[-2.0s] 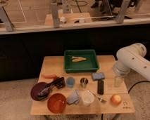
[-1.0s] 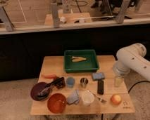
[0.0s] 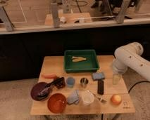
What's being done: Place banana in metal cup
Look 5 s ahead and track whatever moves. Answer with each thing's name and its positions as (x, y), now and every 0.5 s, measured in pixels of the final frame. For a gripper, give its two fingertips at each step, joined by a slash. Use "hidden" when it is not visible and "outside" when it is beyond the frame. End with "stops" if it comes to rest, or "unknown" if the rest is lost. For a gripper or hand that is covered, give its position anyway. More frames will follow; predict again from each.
robot's right gripper: (114, 84)/(110, 68) (106, 73)/(102, 59) (99, 67)/(95, 54) (99, 67)/(95, 54) (94, 63)/(93, 51) (89, 61)/(88, 48) (85, 61)/(85, 49) (82, 63)/(82, 51) (80, 64)/(81, 53) (79, 62)/(79, 55) (79, 60)/(79, 59)

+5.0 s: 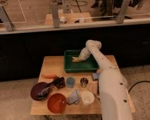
robot's right gripper: (79, 60)/(79, 59) (80, 59)/(81, 58) (83, 57)/(83, 56) (82, 57)/(82, 56) (81, 59)/(81, 58) (81, 60)/(81, 59) (81, 63)/(80, 57) (82, 65)/(80, 54) (81, 65)/(80, 55) (81, 65)/(80, 56) (80, 63)/(80, 59)

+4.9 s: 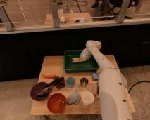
yellow banana peel: (78, 60) (78, 61) (79, 58) (81, 58) (80, 58) (81, 60) (82, 62) (84, 66) (86, 72) (84, 75) (82, 79)
robot's right gripper: (80, 63)/(80, 59) (80, 63)/(79, 59) (81, 58)/(81, 57) (82, 57)/(82, 56) (82, 57)/(82, 56) (82, 58)/(82, 57) (84, 61)/(83, 60) (86, 65)/(86, 64) (89, 71)/(88, 70) (87, 73)/(87, 72) (86, 76)/(86, 75)

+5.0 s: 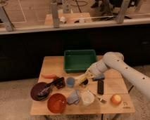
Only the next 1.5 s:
yellow banana peel: (82, 79) (82, 81) (81, 83) (81, 83)
robot's right gripper: (86, 76)/(86, 75) (86, 78)/(85, 77) (89, 84)/(83, 74) (90, 86)/(81, 72)

